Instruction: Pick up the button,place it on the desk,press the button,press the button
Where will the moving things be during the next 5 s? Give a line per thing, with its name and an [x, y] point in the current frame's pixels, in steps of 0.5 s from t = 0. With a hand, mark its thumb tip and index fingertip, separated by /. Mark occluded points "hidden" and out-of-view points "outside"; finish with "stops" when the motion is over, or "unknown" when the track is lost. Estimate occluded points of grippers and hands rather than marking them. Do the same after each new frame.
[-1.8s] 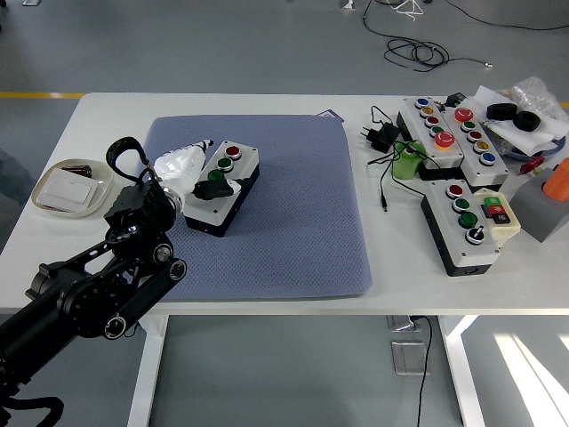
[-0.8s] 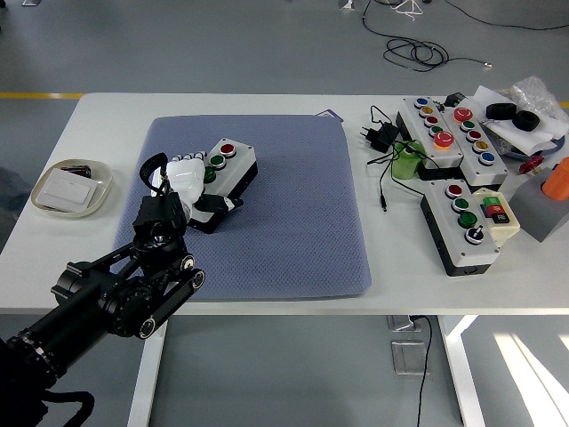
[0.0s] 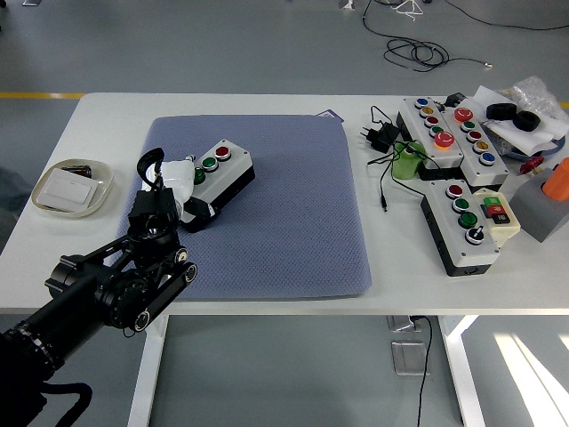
grey push-button control box: [210, 185] [207, 180] [203, 169] [244, 173] [256, 188] [255, 204] [250, 209] [246, 206] stops
white five-fingered robot hand: [218, 211]/[193, 159] [213, 206]/[190, 155] [207, 196]/[185, 144] [238, 203]/[233, 144] [246, 217]/[253, 159] [244, 230]/[253, 174] [237, 233]/[252, 179] [229, 230]/[253, 175] [230, 225]/[254, 168] [247, 200]/[271, 137] [241, 221]/[268, 171]

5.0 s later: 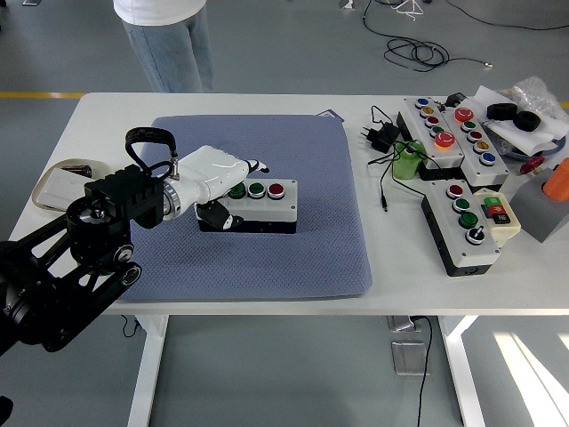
white five-fingered robot hand: [241, 221]/[268, 171] [236, 230]/[260, 183] [234, 236]/[258, 189] [235, 234]/[258, 189] [252, 215]/[275, 173] [255, 224]/[278, 183] [251, 230]/[274, 189] [255, 209]/[274, 161] [270, 143]/[276, 81] [229, 48]/[219, 22] [151, 26]/[167, 30]

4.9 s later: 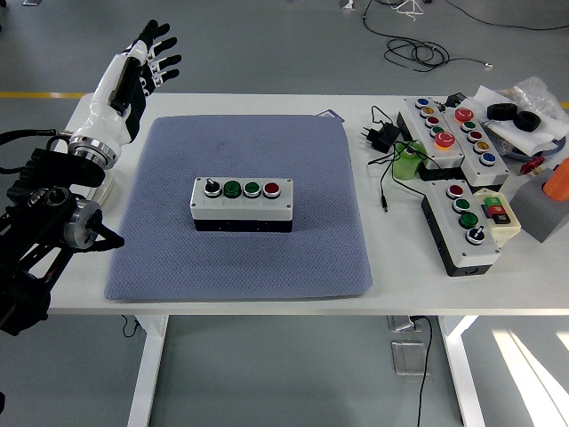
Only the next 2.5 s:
white five-fingered robot hand: [154, 23]/[168, 27] [142, 36]/[164, 45] [148, 48]/[167, 57] [149, 59]/[168, 68] [148, 63]/[166, 71] [148, 63]/[166, 72]

